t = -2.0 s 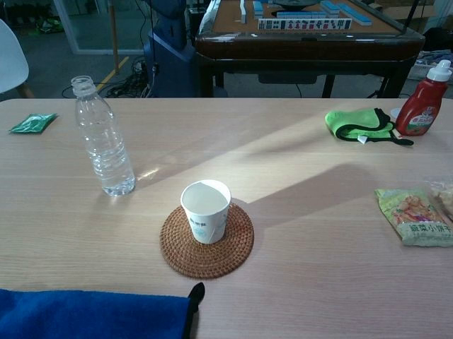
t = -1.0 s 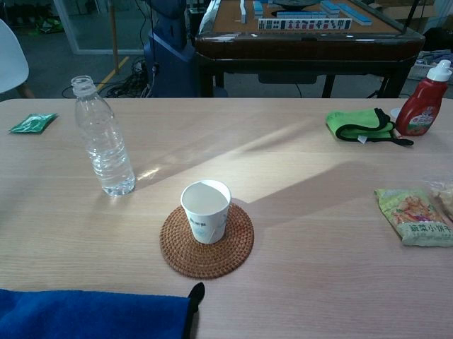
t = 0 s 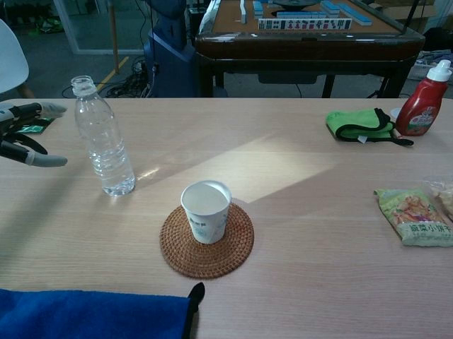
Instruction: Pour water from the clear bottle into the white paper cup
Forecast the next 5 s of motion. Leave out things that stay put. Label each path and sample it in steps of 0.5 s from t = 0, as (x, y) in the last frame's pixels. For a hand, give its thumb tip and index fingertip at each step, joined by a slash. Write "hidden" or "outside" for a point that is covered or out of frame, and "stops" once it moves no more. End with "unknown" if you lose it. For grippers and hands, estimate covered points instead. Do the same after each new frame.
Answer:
clear plastic water bottle: (103, 140) (103, 140) (106, 140) (112, 140) (114, 141) (113, 142) (109, 133) (97, 116) (85, 137) (86, 172) (91, 187)
grey robot hand: (67, 161)/(66, 109) (95, 156)/(93, 110) (116, 158)/(110, 115) (129, 160)/(120, 119) (135, 159)/(123, 124) (137, 157)/(123, 132) (136, 147)/(120, 123) (126, 138)/(110, 103) (105, 172)/(100, 117) (97, 209)/(107, 147) (95, 220)/(113, 163)

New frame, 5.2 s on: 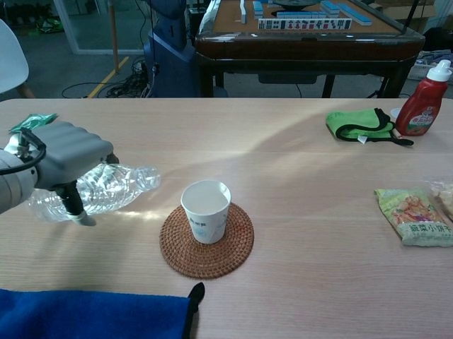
clear plastic water bottle: (93, 191) (109, 186) (113, 180) (111, 177) (116, 177) (117, 174) (117, 171) (116, 169) stops
grey robot hand: (94, 224)/(115, 168) (108, 217)/(127, 163) (107, 212)/(130, 159) (100, 209)/(126, 157) (104, 209)/(133, 158) (105, 207)/(134, 155) (107, 204)/(137, 152) (106, 201)/(138, 151) stops

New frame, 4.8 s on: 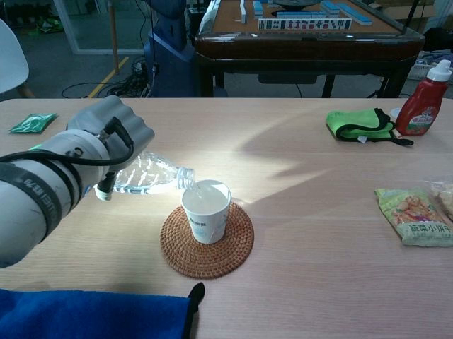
clear plastic water bottle: (117, 167) (114, 166) (110, 164) (115, 171) (124, 184) (117, 175) (89, 146) (57, 133) (35, 141) (23, 143) (25, 151)
grey robot hand: (108, 199)/(142, 150) (106, 199)/(140, 150) (102, 197)/(136, 148) (106, 204)/(138, 154) (117, 215)/(143, 164) (123, 205)/(133, 151) (109, 173)/(101, 125) (86, 154)/(68, 118) (66, 158)/(46, 126) (55, 158)/(34, 129) (57, 165)/(36, 134)

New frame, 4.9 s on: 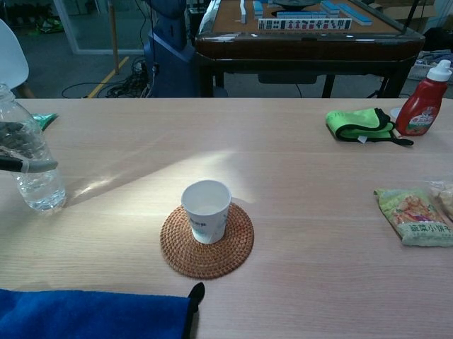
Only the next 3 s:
grey robot hand: (57, 165)/(35, 134) (57, 167)/(37, 132) (55, 169)/(36, 123) (40, 167)/(26, 114) outside outside outside

